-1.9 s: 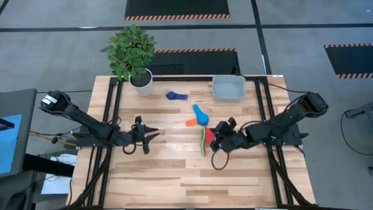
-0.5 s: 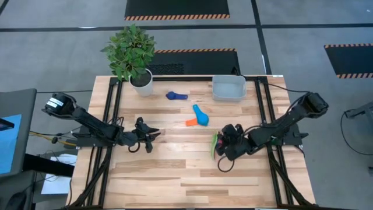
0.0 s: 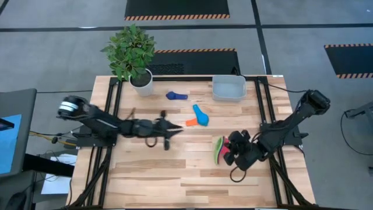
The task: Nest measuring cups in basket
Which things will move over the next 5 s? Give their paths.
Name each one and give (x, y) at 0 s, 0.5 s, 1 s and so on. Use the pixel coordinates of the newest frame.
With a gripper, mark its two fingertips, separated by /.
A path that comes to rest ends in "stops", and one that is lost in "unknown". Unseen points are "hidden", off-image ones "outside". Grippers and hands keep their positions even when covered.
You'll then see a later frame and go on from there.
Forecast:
green measuring cup: (220, 149) (220, 149) (213, 148) (210, 146) (210, 144) stops
red measuring cup: (225, 148) (226, 147) (219, 146) (214, 145) (211, 144) (209, 143) stops
robot's left gripper: (182, 128)/(182, 130) (212, 137)/(212, 137) (215, 141)/(215, 141) (212, 143)/(212, 143) (208, 138)/(208, 138) (206, 135)/(206, 135) (182, 111)/(182, 111) (168, 101)/(169, 102) stops
robot's right gripper: (224, 145)/(224, 145) (236, 148)/(236, 148) (227, 146)/(227, 146) (210, 144)/(210, 144) (213, 145)/(213, 145) (223, 139)/(223, 139) (203, 115)/(204, 115) (190, 98)/(192, 97) (192, 108)/(198, 104) (192, 110)/(198, 105) (194, 111)/(196, 110)

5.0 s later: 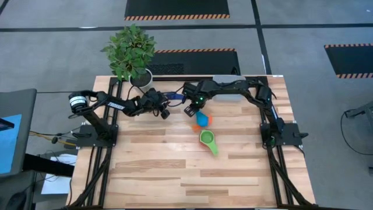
light blue measuring cup: (200, 117) (197, 113) (190, 126) (189, 127) (190, 125) (189, 116) (189, 113) (189, 114) (195, 118) (206, 131) (208, 139)
robot's left gripper: (169, 100)/(170, 102) (173, 104)/(174, 106) (185, 117)/(184, 122) (187, 122)/(186, 127) (191, 123)/(191, 123) (186, 113)/(186, 113) (186, 115)/(186, 115) (186, 115)/(186, 115) (187, 118)/(187, 121) (188, 117)/(188, 122) (188, 114)/(188, 118)
robot's right gripper: (194, 111)/(196, 110) (189, 103)/(189, 102) (178, 120)/(178, 120) (181, 121)/(181, 120) (181, 125)/(182, 124) (189, 128)/(193, 122) (188, 125)/(193, 121) (186, 122)/(189, 120) (195, 127)/(195, 127) (213, 141)/(213, 141) (215, 149)/(215, 149)

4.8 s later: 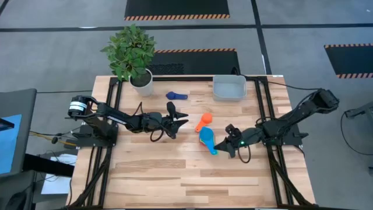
orange measuring cup: (205, 121) (205, 121) (205, 121) (205, 121) (205, 121) (205, 121) (205, 120) (205, 115) (201, 104) (196, 97) (202, 103)
robot's left gripper: (188, 115)/(188, 120) (188, 113)/(188, 117) (186, 109)/(186, 114) (184, 106)/(184, 111) (189, 123)/(188, 128) (197, 130)/(195, 134) (199, 128)/(197, 132) (197, 125)/(196, 125) (193, 108)/(193, 108) (184, 104)/(184, 104) (187, 109)/(187, 109)
robot's right gripper: (213, 148)/(213, 148) (215, 149)/(215, 149) (214, 148)/(215, 148) (216, 134)/(219, 133) (216, 115)/(219, 114) (214, 117)/(216, 115) (214, 120)/(216, 118) (214, 119)/(216, 117) (217, 117)/(220, 114) (198, 116)/(200, 111) (193, 108)/(195, 104)

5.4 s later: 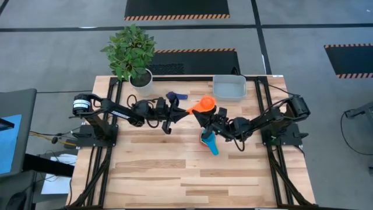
orange measuring cup: (203, 105) (205, 116) (207, 126) (209, 137) (209, 138) (207, 140) stops
robot's left gripper: (189, 113)/(189, 113) (186, 110)/(186, 112) (186, 109)/(186, 111) (187, 109)/(186, 112) (187, 110)/(186, 112) (187, 110)/(186, 113) (186, 114)/(186, 117) (188, 135)/(188, 138) (198, 146)/(198, 149) (199, 145)/(199, 147) (195, 140)/(194, 143)
robot's right gripper: (193, 110)/(193, 109) (202, 131)/(202, 131) (210, 149)/(210, 149) (210, 148)/(210, 147) (212, 148)/(213, 147) (212, 150)/(213, 149) (213, 149)/(214, 148) (224, 147)/(226, 146) (219, 147)/(220, 147) (215, 148)/(215, 148) (216, 146)/(216, 146)

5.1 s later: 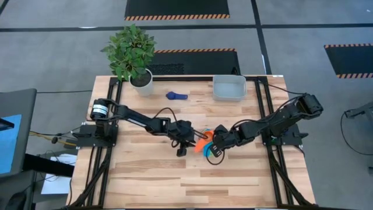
navy measuring cup: (175, 96) (175, 96) (175, 96) (175, 96) (175, 96) hidden hidden hidden hidden (168, 129) (166, 142)
robot's left gripper: (195, 143)/(195, 145) (201, 143)/(201, 145) (201, 139)/(201, 142) (184, 118)/(184, 118) (183, 108)/(184, 112) (183, 92)/(185, 96) (184, 92)/(188, 98) (183, 93)/(185, 98) (187, 102)/(187, 102) (173, 147)/(173, 147) (176, 141)/(175, 146)
robot's right gripper: (215, 146)/(216, 146) (212, 145)/(212, 145) (211, 144)/(211, 144) (209, 137)/(210, 136) (213, 129)/(214, 128) (213, 129)/(214, 128) (213, 134)/(214, 133) (213, 134)/(214, 133) (212, 135)/(213, 134) (209, 142)/(210, 141) (202, 149)/(203, 148)

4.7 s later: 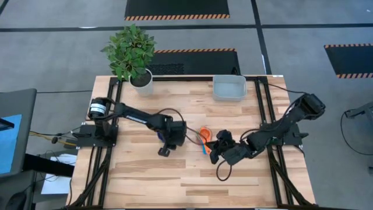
navy measuring cup: (165, 138) (167, 145) (174, 143) (182, 141) (190, 140) (203, 143) (204, 142) (206, 140) (204, 139) (202, 139) (200, 138)
robot's left gripper: (175, 148)/(175, 149) (173, 134)/(171, 140) (163, 132)/(162, 136) (166, 134)/(166, 134) (190, 126)/(190, 127) (205, 133)/(205, 133) (206, 132)/(206, 133) (202, 133)/(199, 137) (189, 141)/(187, 144) (195, 147)/(194, 148) (191, 146)/(191, 146)
robot's right gripper: (205, 145)/(206, 144) (202, 151)/(202, 150) (202, 154)/(203, 152) (202, 154)/(203, 152) (214, 155)/(214, 153) (214, 155)/(215, 154) (215, 155)/(215, 155) (214, 153)/(215, 152) (214, 145)/(217, 142) (205, 145)/(211, 141) (205, 150)/(210, 145)

